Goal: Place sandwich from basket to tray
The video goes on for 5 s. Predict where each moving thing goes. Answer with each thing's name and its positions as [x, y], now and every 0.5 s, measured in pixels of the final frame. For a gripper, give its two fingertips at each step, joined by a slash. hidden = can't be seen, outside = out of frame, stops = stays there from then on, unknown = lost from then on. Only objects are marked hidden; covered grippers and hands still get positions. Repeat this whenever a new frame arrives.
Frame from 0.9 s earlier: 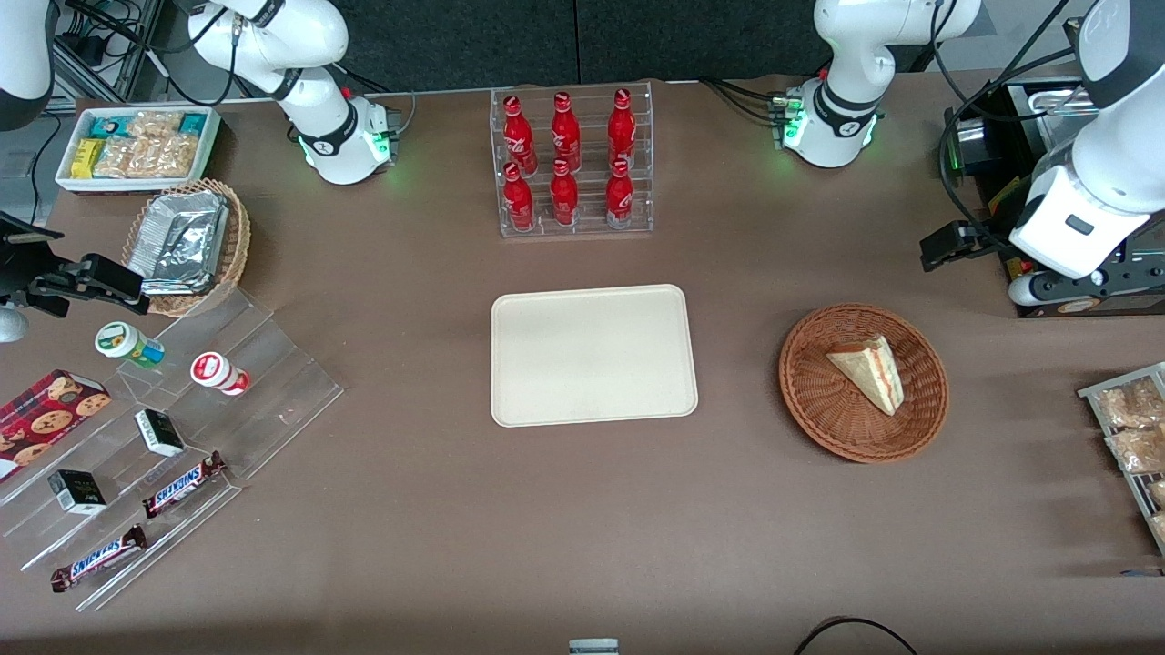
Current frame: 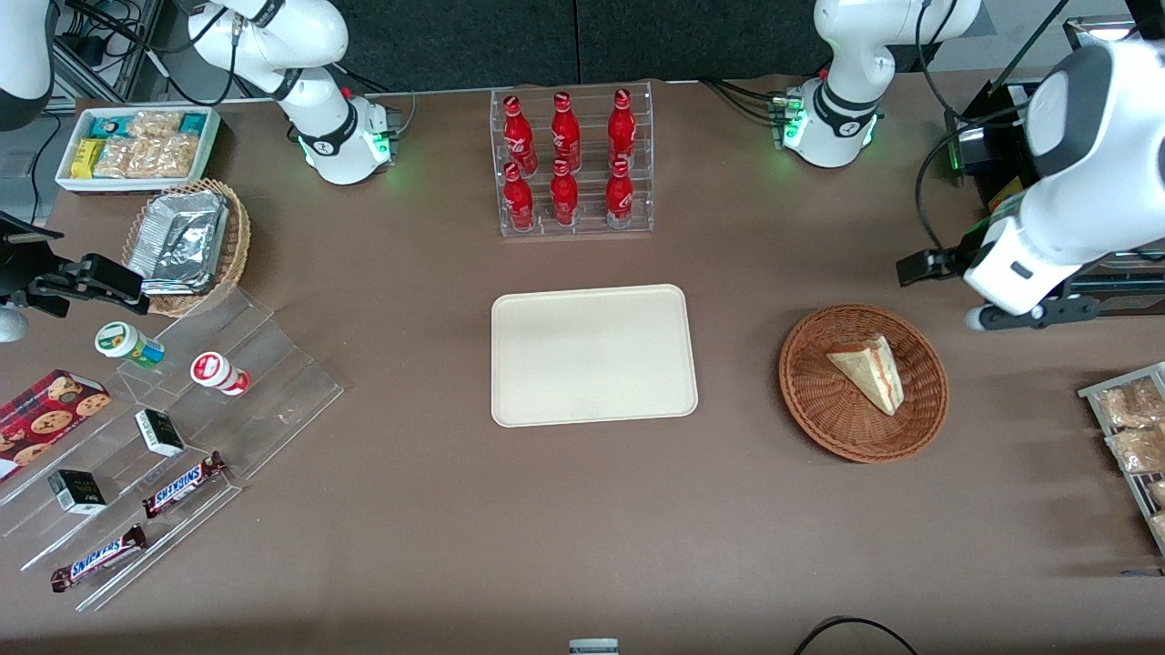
triangular sandwich: [872, 371] [872, 371] [872, 371] [872, 371] [872, 371] [876, 372] [881, 373] [838, 372] [754, 367] [670, 361] [616, 356]
gripper: [904, 280]/[968, 272] [893, 317]/[949, 307] [881, 350]/[926, 327] [875, 376]/[909, 343] [862, 377]/[894, 344] [860, 369]/[882, 347] [874, 359]/[881, 351] [846, 356]/[853, 351] [744, 335]/[753, 332] [663, 331]/[672, 330] [615, 329]/[623, 329]

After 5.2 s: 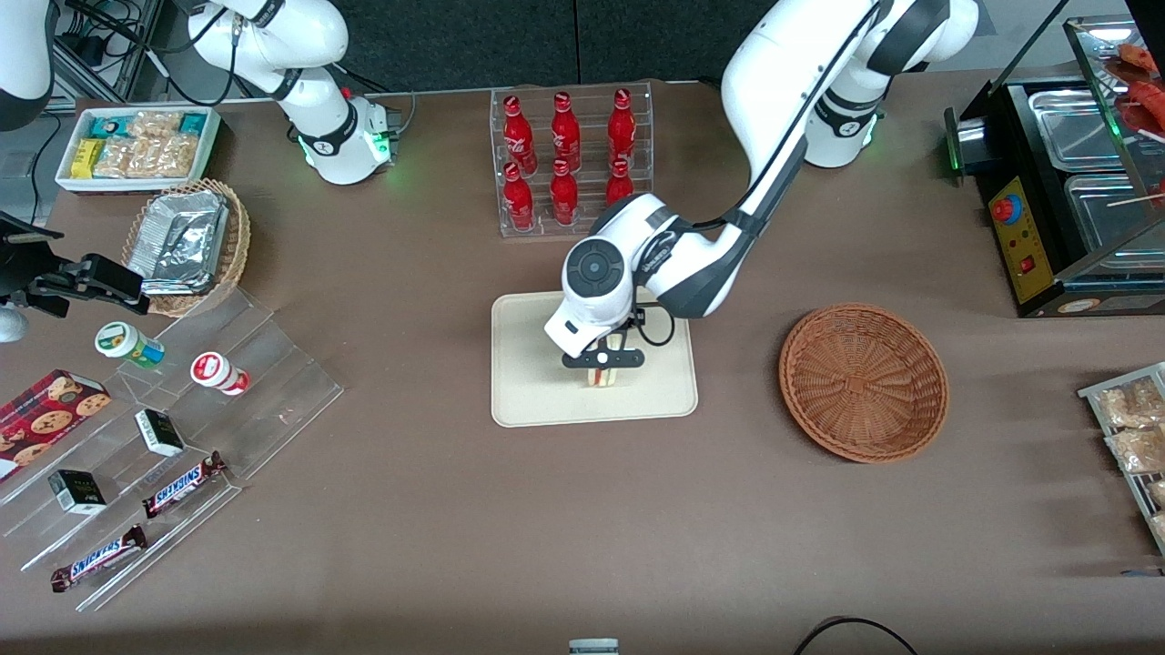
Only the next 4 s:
gripper: [604, 329]/[612, 329] [598, 334]/[606, 334] [589, 337]/[611, 335] [575, 338]/[622, 333] [575, 343]/[624, 339] [627, 350]/[680, 354] [718, 377]/[776, 378] [815, 377]/[877, 380] [853, 351]/[918, 353]

